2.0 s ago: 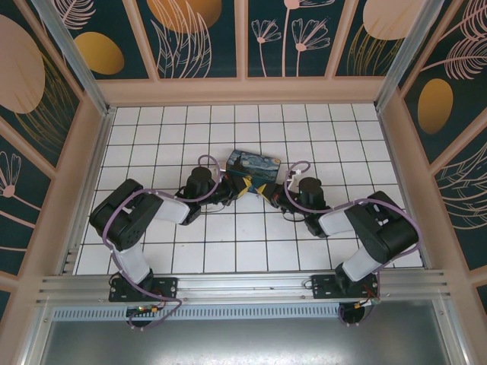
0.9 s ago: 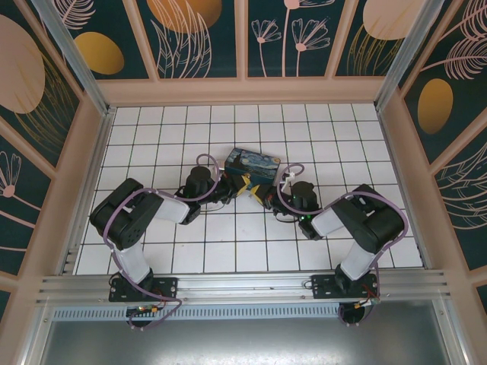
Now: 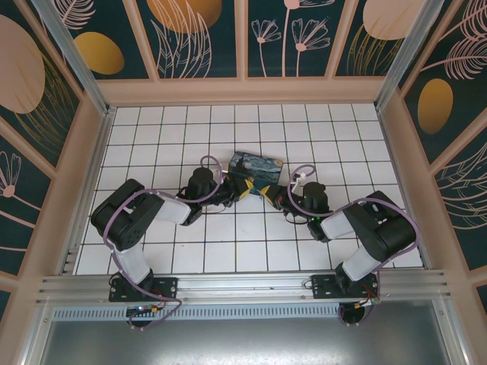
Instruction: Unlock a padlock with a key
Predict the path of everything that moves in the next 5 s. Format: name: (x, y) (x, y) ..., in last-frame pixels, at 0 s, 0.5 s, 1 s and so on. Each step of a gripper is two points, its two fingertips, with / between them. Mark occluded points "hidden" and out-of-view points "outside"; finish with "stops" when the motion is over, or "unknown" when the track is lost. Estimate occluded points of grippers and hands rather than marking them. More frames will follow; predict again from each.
robot's right gripper: (261, 188)/(261, 188) (260, 191)/(260, 191) (264, 192)/(264, 193) (262, 198)/(262, 198) (261, 195)/(261, 195) (260, 195)/(260, 195) (258, 194)/(258, 194) (254, 189)/(254, 189) (256, 188)/(256, 188) (250, 189)/(250, 189) (255, 188)/(255, 188)

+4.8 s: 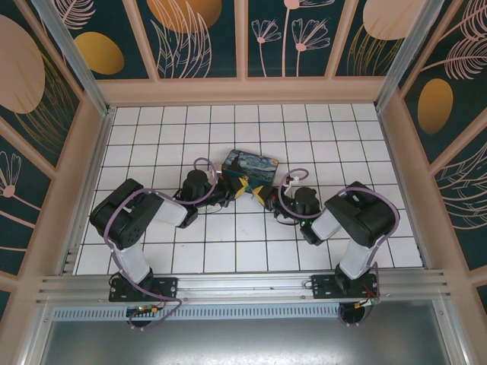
robot's right gripper: (253, 189)/(253, 189) (255, 189)/(255, 189) (255, 187)/(255, 187) (255, 188)/(255, 189) (254, 185)/(254, 185) (251, 184)/(251, 184) (250, 181)/(252, 186) (253, 187)/(261, 193) (247, 195)/(258, 195) (247, 201)/(257, 198) (249, 197)/(257, 193)

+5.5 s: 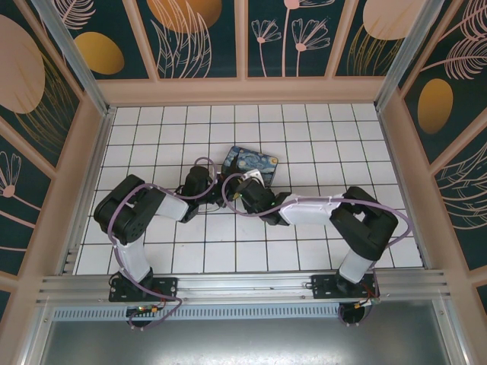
robot's left gripper: (245, 186)/(246, 185) (246, 184)/(246, 183) (247, 186)/(247, 185) (247, 189)/(247, 188) (247, 188)/(248, 186) (246, 185)/(246, 184) (244, 184)/(245, 183) (245, 186)/(246, 185) (242, 200)/(245, 194) (240, 196)/(248, 184) (228, 162)/(242, 153)
robot's right gripper: (247, 193)/(250, 192) (252, 187)/(252, 187) (249, 189)/(256, 188) (244, 199)/(253, 195) (247, 194)/(254, 191) (246, 190)/(249, 189) (245, 189)/(246, 189) (244, 190)/(254, 188) (248, 184)/(257, 185) (253, 176)/(262, 177) (257, 186)/(265, 187)

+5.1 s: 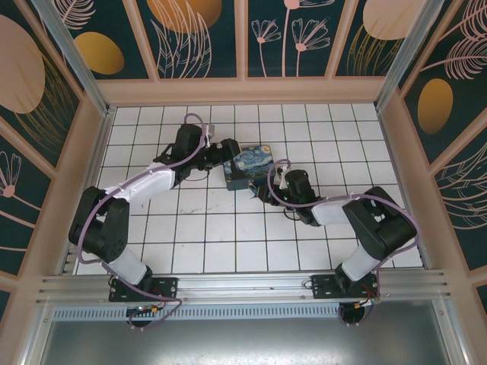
Starry Night tin box: (248, 167) (248, 167) (247, 167) (247, 167) (251, 167) (254, 167) (259, 165) (263, 162) (266, 160) (269, 158) (271, 156)
small blue padlock: (254, 189) (254, 189) (253, 189) (252, 189) (257, 190) (262, 190) (268, 185) (273, 180) (274, 178) (278, 173) (281, 169)
small silver keys: (254, 196) (253, 196) (251, 196) (249, 198) (252, 198) (257, 198) (264, 194) (268, 191) (268, 189) (273, 183) (277, 178)
robot's left gripper: (223, 155)/(239, 146) (218, 157)/(235, 148) (217, 156)/(235, 147) (218, 157)/(235, 149) (215, 156)/(233, 148) (221, 162)/(241, 161) (227, 164)/(245, 166) (233, 160)/(248, 162) (235, 158)/(250, 160) (237, 158)/(250, 159) (239, 157)/(252, 159)
robot's right gripper: (256, 188)/(264, 188) (252, 186)/(260, 186) (248, 187)/(255, 186) (246, 188)/(251, 187) (254, 188)/(254, 188) (259, 188)/(259, 188) (266, 185)/(266, 185) (269, 179)/(269, 180) (273, 176)/(273, 176) (275, 173)/(275, 174) (280, 168)/(280, 168)

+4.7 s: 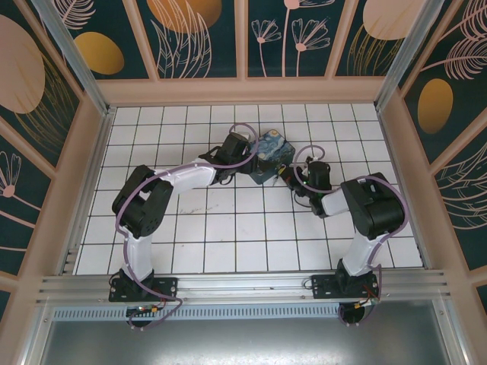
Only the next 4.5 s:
Starry Night tin box: (270, 157) (271, 155) (269, 149) (269, 149) (265, 150) (261, 152) stops
small blue padlock: (280, 170) (282, 168) (288, 158) (290, 165) (265, 194) (260, 208) (256, 207) (253, 207) stops
small silver keys: (275, 179) (278, 177) (284, 165) (286, 171) (263, 202) (260, 215) stops
robot's left gripper: (239, 157)/(252, 159) (239, 157)/(253, 159) (241, 156)/(254, 158) (239, 155)/(255, 158) (229, 158)/(253, 162) (222, 159)/(248, 163) (190, 136)/(218, 134) (144, 143)/(173, 135) (123, 160)/(151, 151) (126, 169)/(153, 162)
robot's right gripper: (279, 169)/(279, 169) (281, 167)/(281, 167) (286, 156)/(286, 156) (289, 162)/(289, 162) (264, 191)/(264, 191) (256, 200)/(261, 202) (270, 174)/(287, 181) (324, 143)/(347, 152) (328, 160)/(355, 164) (325, 166)/(352, 167)

